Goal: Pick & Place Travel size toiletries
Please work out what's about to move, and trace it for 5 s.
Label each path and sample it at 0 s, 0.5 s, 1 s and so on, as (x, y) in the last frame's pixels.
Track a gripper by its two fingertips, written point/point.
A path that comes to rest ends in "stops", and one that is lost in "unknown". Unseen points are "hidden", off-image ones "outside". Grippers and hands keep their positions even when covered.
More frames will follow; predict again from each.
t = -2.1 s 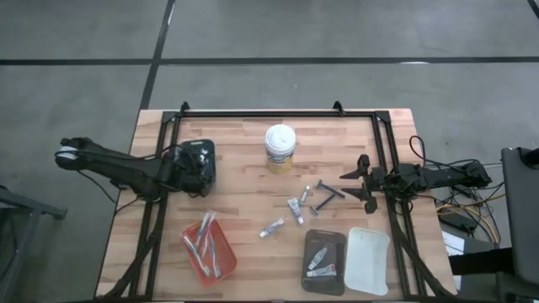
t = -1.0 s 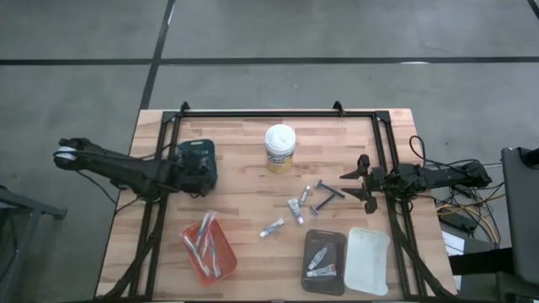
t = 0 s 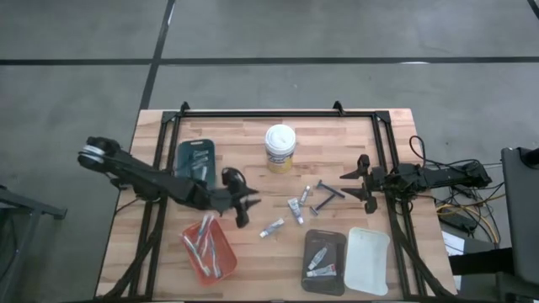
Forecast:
small toothpaste tube: (272, 227) (272, 227) (272, 227) (272, 227) (272, 227) hidden hidden hidden (314, 222) (320, 234) (325, 245)
robot's left gripper: (257, 189)/(260, 197) (277, 215)/(278, 223) (282, 216)/(284, 224) (282, 219)/(284, 226) (278, 217)/(280, 221) (280, 220)/(280, 221) (293, 221)/(293, 222) (306, 217)/(306, 217) (319, 221)/(319, 222) (332, 243)/(331, 244) (337, 245)/(336, 248)

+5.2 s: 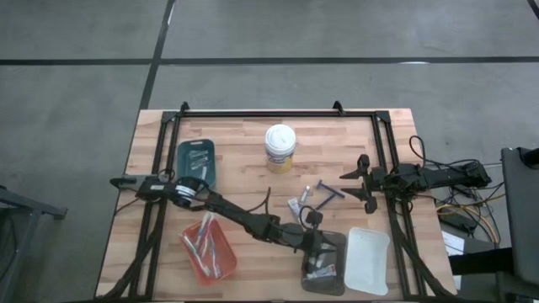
robot's left gripper: (336, 244)/(336, 249) (332, 238)/(331, 246) (321, 226)/(320, 234) (299, 215)/(299, 223) (293, 208)/(294, 215) (292, 200)/(292, 207) (295, 202)/(294, 209) (296, 203)/(294, 210) (302, 208)/(300, 215) stops

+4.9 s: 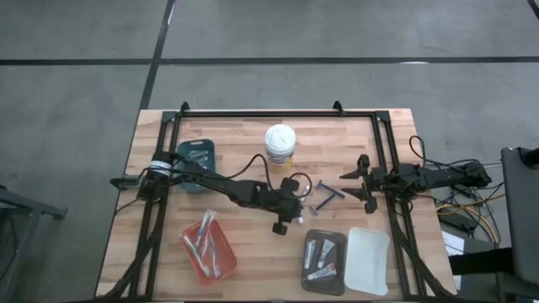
white and blue toothpaste tube: (296, 210) (296, 210) (296, 210) (296, 213) (300, 214) (301, 218) (306, 223) (318, 234) (325, 244) stops
robot's left gripper: (303, 206)/(302, 213) (300, 206)/(298, 214) (299, 204)/(295, 216) (300, 204)/(297, 216) (299, 211)/(298, 217) (300, 217)/(299, 221) (303, 215)/(302, 219) (314, 226)/(313, 231) (328, 241)/(326, 245) (328, 242)/(326, 247) (327, 235)/(322, 250)

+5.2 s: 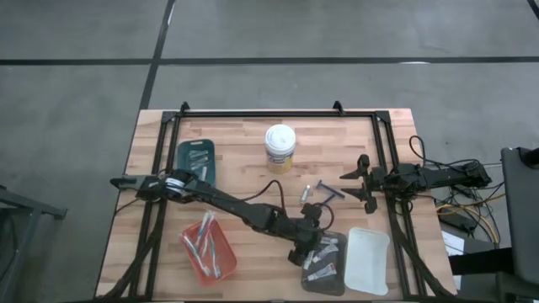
robot's left gripper: (325, 232)/(321, 246) (311, 211)/(310, 221) (306, 196)/(307, 205) (302, 182)/(304, 189) (296, 171)/(299, 178) (295, 172)/(298, 178) (295, 180)/(298, 187) (299, 188)/(302, 195) (302, 193)/(305, 199) (299, 190)/(302, 198) (300, 191)/(302, 195)

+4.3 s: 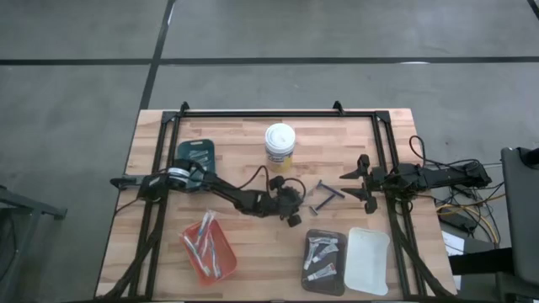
small clear bottle: (307, 195) (307, 194) (305, 191) (278, 180) (239, 164) (216, 156) (206, 160) (199, 162) stops
robot's left gripper: (300, 192)/(303, 199) (299, 189)/(302, 196) (301, 191)/(302, 194) (279, 178)/(281, 180) (234, 169)/(236, 171) (212, 157)/(214, 159) (198, 162)/(199, 165) (185, 166)/(190, 169) (194, 163)/(201, 168) (227, 166)/(232, 175) (247, 187)/(247, 198)

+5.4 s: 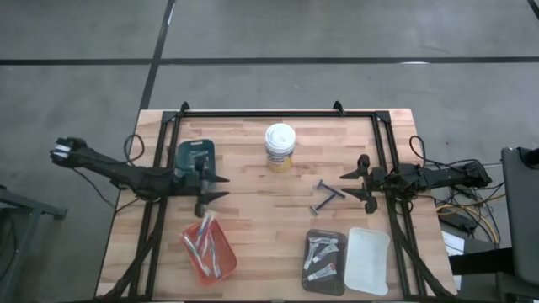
robot's left gripper: (230, 179)/(230, 190) (213, 176)/(213, 188) (208, 176)/(207, 187) (210, 178)/(210, 189) stops
robot's right gripper: (341, 188)/(340, 178) (341, 188)/(340, 178) (341, 188)/(340, 178) (342, 187)/(340, 178) (339, 182)/(340, 173) (331, 187)/(332, 177) (329, 187)/(332, 178) (327, 191)/(329, 183) (328, 190)/(328, 188) (328, 185)/(328, 184) (334, 184)/(334, 183)

